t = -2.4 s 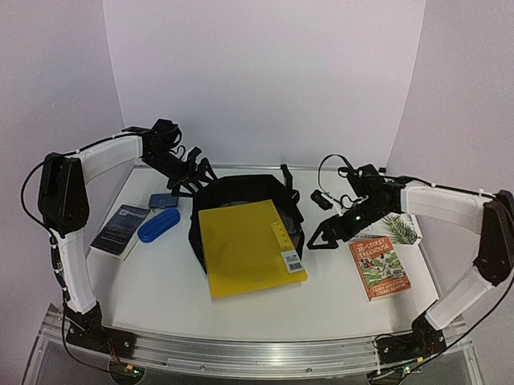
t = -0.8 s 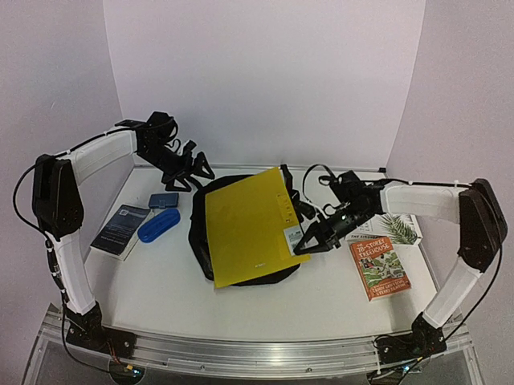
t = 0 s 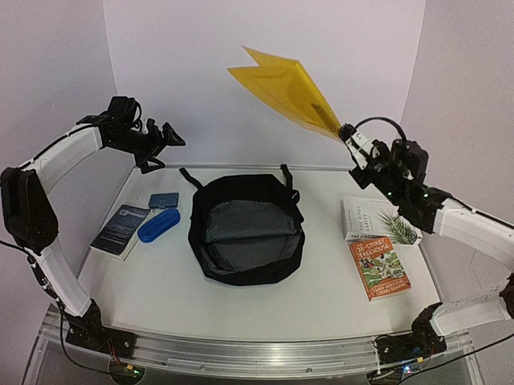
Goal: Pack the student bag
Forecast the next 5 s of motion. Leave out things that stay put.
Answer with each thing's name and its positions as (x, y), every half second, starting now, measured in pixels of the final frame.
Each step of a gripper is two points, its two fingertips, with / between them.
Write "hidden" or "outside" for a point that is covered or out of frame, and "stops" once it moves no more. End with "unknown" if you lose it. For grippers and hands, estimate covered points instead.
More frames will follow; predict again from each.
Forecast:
yellow folder: (288, 92) (294, 107) (275, 153) (275, 156) (275, 153) (274, 154) (255, 155) (213, 153) (184, 163) (178, 170) (182, 172)
black backpack: (247, 229) (247, 229) (247, 229) (247, 229) (247, 229) (247, 229) (247, 229) (247, 229) (247, 229) (253, 225) (264, 219)
robot's left gripper: (165, 163)/(184, 142) (184, 159)/(195, 134) (212, 141)/(216, 113) (217, 166)/(224, 137) (221, 173)/(229, 147) (235, 161)/(237, 147) (233, 161)/(233, 161) (180, 148)/(180, 148) (153, 167)/(153, 167) (146, 172)/(146, 172) (139, 173)/(139, 173)
robot's right gripper: (340, 150)/(340, 150) (346, 143)/(346, 143) (328, 163)/(328, 163) (328, 161)/(328, 161) (326, 158)/(326, 158) (323, 159)/(323, 159) (317, 183)/(330, 158) (297, 198)/(301, 161) (265, 232)/(264, 210) (259, 184)/(273, 174) (272, 189)/(272, 189)

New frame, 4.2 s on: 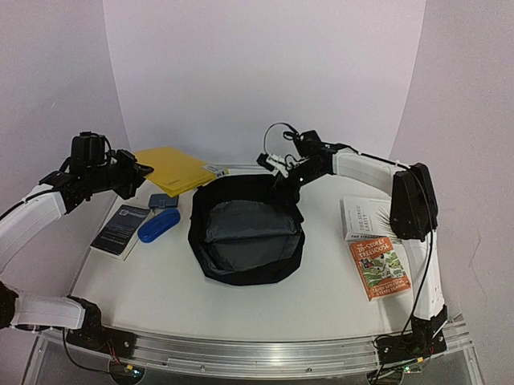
yellow folder: (175, 169) (180, 171) (184, 173) (188, 175) (188, 178) (180, 183) (179, 188) (187, 194) (196, 199) (202, 206) (222, 215)
black backpack: (247, 229) (258, 222) (268, 216) (279, 210) (286, 206) (286, 206) (286, 206) (286, 206) (286, 205) (288, 200) (277, 200)
robot's left gripper: (151, 168)/(151, 168) (141, 169)/(141, 169) (143, 176)/(143, 176) (160, 182)/(160, 182) (161, 171)/(161, 171) (150, 184)/(150, 184) (155, 190)/(155, 190) (167, 196)/(167, 196) (163, 198)/(163, 198) (168, 204)/(168, 204) (187, 211)/(187, 211)
robot's right gripper: (261, 204)/(266, 188) (260, 194)/(272, 186) (288, 188)/(288, 188) (315, 186)/(330, 190) (295, 169)/(314, 159) (271, 215)/(280, 204) (276, 206)/(276, 206) (268, 208)/(278, 198) (282, 215)/(286, 211) (279, 201)/(279, 201) (267, 183)/(267, 183)

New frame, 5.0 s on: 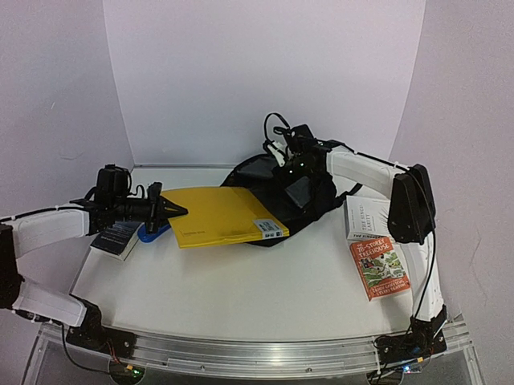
yellow folder: (222, 215) (230, 208) (238, 202) (249, 198) (260, 198) (259, 208) (259, 215) (262, 216) stops
black backpack: (278, 200) (270, 204) (262, 208) (257, 211) (256, 211) (257, 214) (259, 216) (262, 217) stops
robot's left gripper: (186, 211)/(186, 211) (190, 197)/(190, 197) (207, 193)/(207, 193) (218, 195)/(218, 195) (231, 192)/(231, 192) (215, 216)/(226, 202) (187, 191)/(204, 183) (191, 210)/(199, 208) (196, 184)/(198, 183) (191, 201)/(205, 203) (228, 238)/(233, 253)
robot's right gripper: (268, 183)/(268, 183) (270, 184)/(270, 184) (254, 175)/(254, 175) (246, 181)/(246, 181) (244, 182)/(244, 182) (245, 185)/(245, 185) (253, 194)/(253, 194) (255, 195)/(255, 195) stops

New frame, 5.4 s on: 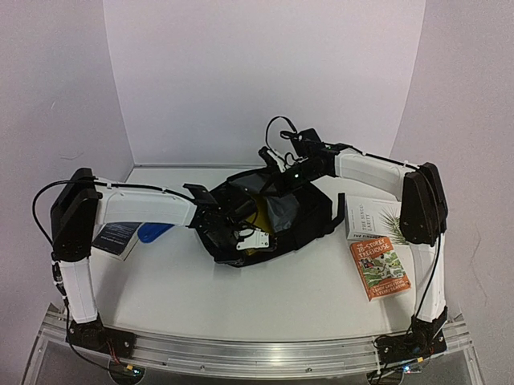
white book with palm leaf cover: (383, 221) (383, 221) (383, 221) (383, 221) (383, 221) (383, 221) (383, 221) (383, 221) (383, 220) (381, 220) (367, 220)
robot's left gripper: (240, 251)/(240, 264) (245, 257)/(245, 257) (249, 238)/(249, 238) (234, 235)/(240, 245) (185, 195)/(214, 197) (172, 201)/(191, 192) (194, 176)/(218, 167) (200, 183)/(225, 176) stops
robot's right gripper: (258, 196)/(258, 196) (258, 196)/(258, 196) (258, 198)/(258, 198) (257, 197)/(257, 197) (259, 203)/(269, 201) (258, 187)/(267, 185) (346, 177)/(363, 179) (389, 199)/(409, 201) (391, 218)/(411, 221) (391, 218)/(411, 223) (383, 217)/(397, 222)

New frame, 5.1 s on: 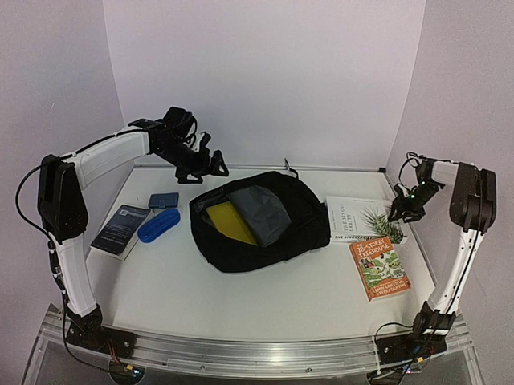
yellow folder: (259, 221) (248, 220) stops
black backpack: (259, 221) (247, 221) stops
white book with palm leaf cover: (365, 220) (355, 218) (353, 211) (375, 190) (338, 164) (286, 137) (251, 207) (259, 210) (260, 209) (249, 190) (238, 170)
robot's left gripper: (203, 180)/(228, 174) (208, 179)/(234, 173) (208, 179)/(233, 173) (209, 176)/(235, 171) (209, 178)/(234, 172) (196, 185)/(222, 177) (202, 196)/(220, 178) (201, 214)/(219, 194) (216, 225)/(231, 208) (239, 197)/(245, 189) (206, 165)/(207, 163)
robot's right gripper: (383, 217)/(392, 220) (383, 206)/(384, 207) (381, 192)/(381, 192) (394, 152)/(394, 152) (364, 135)/(364, 135) (312, 108)/(312, 108) (285, 188)/(285, 188) (295, 195)/(295, 195) (297, 199)/(297, 199) (297, 202)/(302, 207) (294, 180)/(310, 186)

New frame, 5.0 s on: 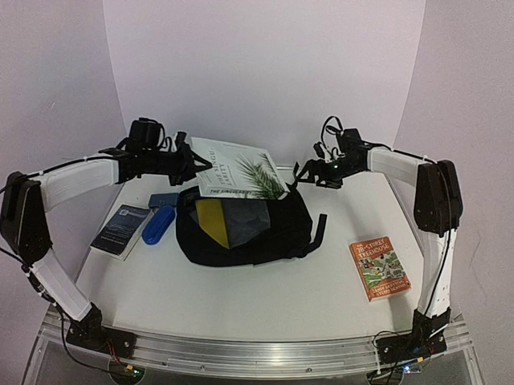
yellow folder: (246, 221) (246, 221) (271, 216) (271, 216) (271, 216) (271, 216) (269, 215) (262, 217) (257, 218) stops
black backpack: (244, 221) (244, 221) (272, 217) (272, 217) (272, 217) (272, 217) (267, 215) (258, 216) (252, 216) stops
white book with palm leaf cover: (238, 170) (209, 181) (201, 204) (201, 210) (194, 216) (196, 218) (209, 217) (229, 207) (241, 204) (249, 205) (259, 202)
robot's left gripper: (210, 167)/(211, 166) (182, 177)/(183, 175) (173, 197)/(174, 195) (172, 205)/(173, 203) (159, 214)/(160, 212) (160, 216)/(161, 214) (177, 218)/(177, 216) (191, 206)/(192, 205) (229, 207)/(232, 198) (212, 213)/(223, 199) (231, 217)/(236, 210)
robot's right gripper: (294, 181)/(309, 186) (298, 224)/(309, 226) (314, 193)/(325, 193) (278, 177)/(293, 169) (243, 224)/(254, 211) (255, 222)/(255, 222) (251, 197)/(251, 197) (245, 193)/(245, 193) (240, 181)/(240, 181) stops

